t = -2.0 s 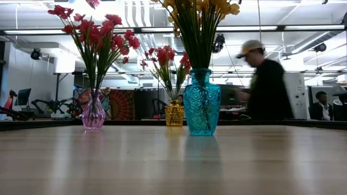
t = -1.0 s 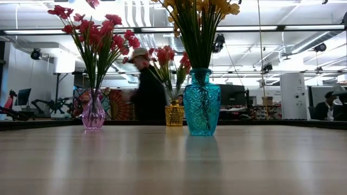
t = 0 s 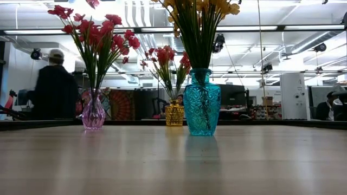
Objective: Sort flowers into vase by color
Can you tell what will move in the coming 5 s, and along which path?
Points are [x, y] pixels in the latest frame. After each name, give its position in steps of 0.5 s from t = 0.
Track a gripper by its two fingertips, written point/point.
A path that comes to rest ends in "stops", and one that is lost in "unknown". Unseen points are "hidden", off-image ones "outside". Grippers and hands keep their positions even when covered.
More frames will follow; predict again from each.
pink flower stem: hidden hidden hidden hidden hidden hidden [200, 23] [196, 38] [193, 49] [190, 57] [188, 61]
robot's right gripper: outside outside outside outside outside outside [193, 22]/[193, 23] [193, 37]/[193, 37] [187, 51]/[188, 51] [181, 56]/[181, 56] [180, 60]/[181, 60]

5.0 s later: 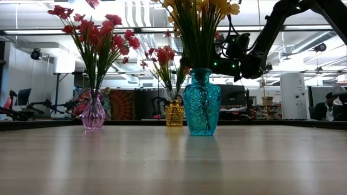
pink flower stem: [188, 61] [187, 65] [186, 69] [185, 73] [185, 77] stops
robot's right gripper: [180, 60]/[181, 60] [179, 62]/[179, 62] [179, 64]/[180, 65] [177, 73]/[180, 74] [179, 80]/[183, 82] [185, 76]/[189, 79] [196, 77]/[200, 81] [216, 61]/[218, 67] [230, 39]/[227, 45] [251, 43]/[245, 49] [266, 24]/[256, 32]

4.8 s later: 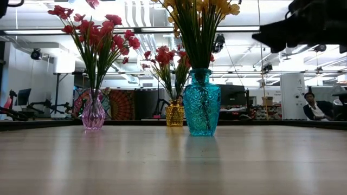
robot's left gripper: outside outside outside outside [54, 14]/outside [79, 35]/[56, 26] [65, 37]/[33, 27] [71, 47]/[43, 40] [72, 50]/[44, 42] [72, 53]/[44, 45] [72, 54]/[44, 47]
robot's right gripper: [257, 31]/[251, 38] [268, 26]/[258, 34] [268, 27]/[258, 36] [268, 32]/[258, 40] [268, 32]/[258, 41] [268, 32]/[258, 41] [276, 22]/[264, 30] [278, 32]/[267, 37] [273, 44]/[264, 52] stops

